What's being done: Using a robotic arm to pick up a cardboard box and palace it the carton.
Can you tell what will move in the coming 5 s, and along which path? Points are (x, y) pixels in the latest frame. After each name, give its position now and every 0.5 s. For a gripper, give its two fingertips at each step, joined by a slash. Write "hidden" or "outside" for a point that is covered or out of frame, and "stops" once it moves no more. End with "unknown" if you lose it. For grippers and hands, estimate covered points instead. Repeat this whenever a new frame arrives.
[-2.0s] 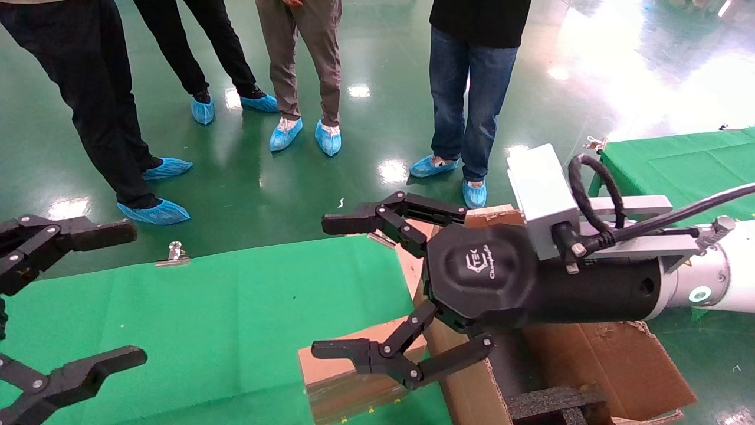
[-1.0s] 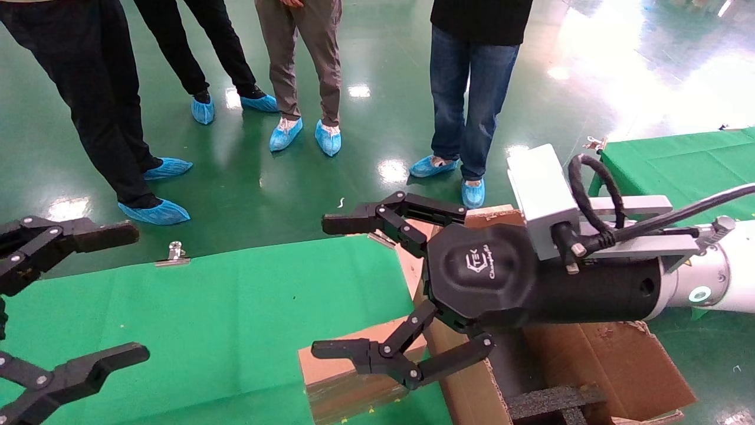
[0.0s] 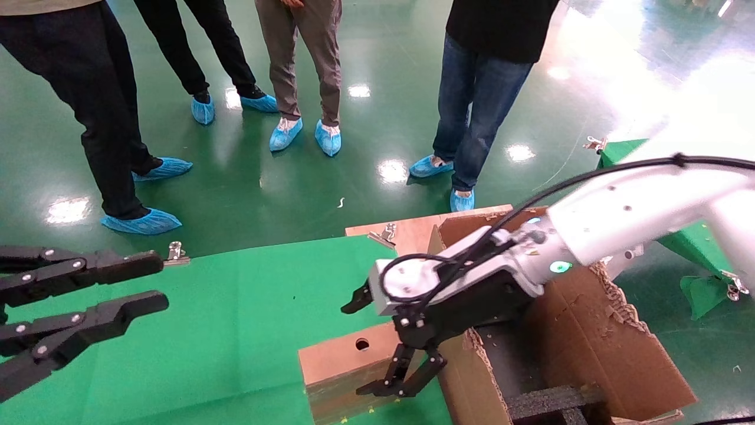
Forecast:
small brown cardboard box: (363, 371) (363, 371) (363, 371) (363, 375) (363, 378) (364, 378) (368, 315) (373, 212) (425, 192) (546, 222) (578, 256)
robot's left gripper: (72, 322)/(68, 277) (75, 302)/(74, 292) (75, 300)/(74, 294) (75, 307)/(73, 288) (69, 331)/(63, 270) (54, 358)/(46, 255) (46, 369)/(39, 251) stops
robot's right gripper: (360, 383)/(346, 319) (382, 384)/(361, 330) (394, 381)/(368, 331) (392, 380)/(367, 333) (386, 375)/(369, 342) (379, 366)/(371, 350) (370, 285)/(366, 273) (384, 188)/(381, 175) (444, 177)/(443, 164) (562, 202)/(562, 192) (604, 247)/(604, 237)

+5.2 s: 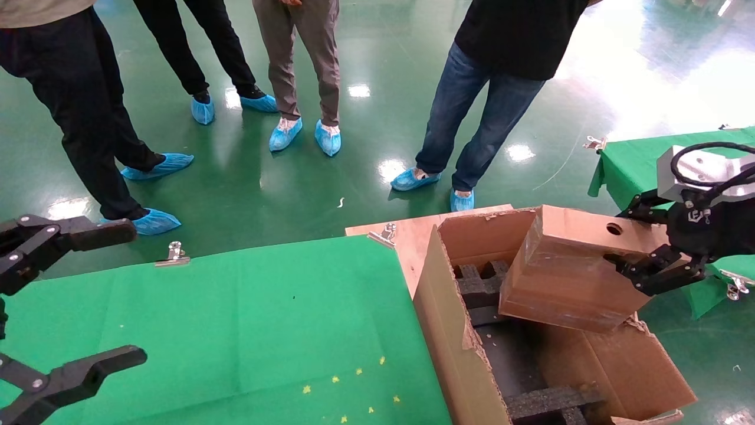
small brown cardboard box: (582, 270) (593, 272) (605, 273) (611, 278) (608, 288) (606, 293) (602, 298) (592, 305) (582, 314) (577, 324) (575, 331)
robot's right gripper: (603, 251)/(603, 241) (603, 252)/(605, 243) (612, 253)/(618, 247) (615, 263)/(623, 260) (611, 270)/(620, 268) (613, 272)/(622, 270) (610, 277)/(619, 275) (599, 285)/(607, 283) (589, 299)/(597, 297) (582, 316)/(590, 314) (577, 329)/(585, 328)

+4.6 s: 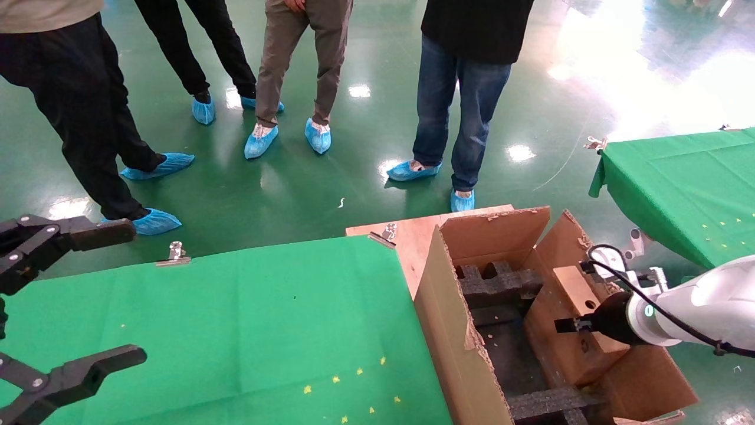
small brown cardboard box: (577, 326) (574, 333) (571, 338) (570, 340) (553, 343) (547, 344) stops
robot's right gripper: (581, 320)/(589, 318) (576, 331)/(584, 330) (572, 342)/(580, 341) (571, 343)/(581, 341) (567, 332)/(590, 329) (543, 265)/(581, 261) (515, 197)/(557, 193) (504, 191)/(546, 188) (452, 224)/(489, 212) (389, 266)/(418, 238) (337, 305)/(355, 253)

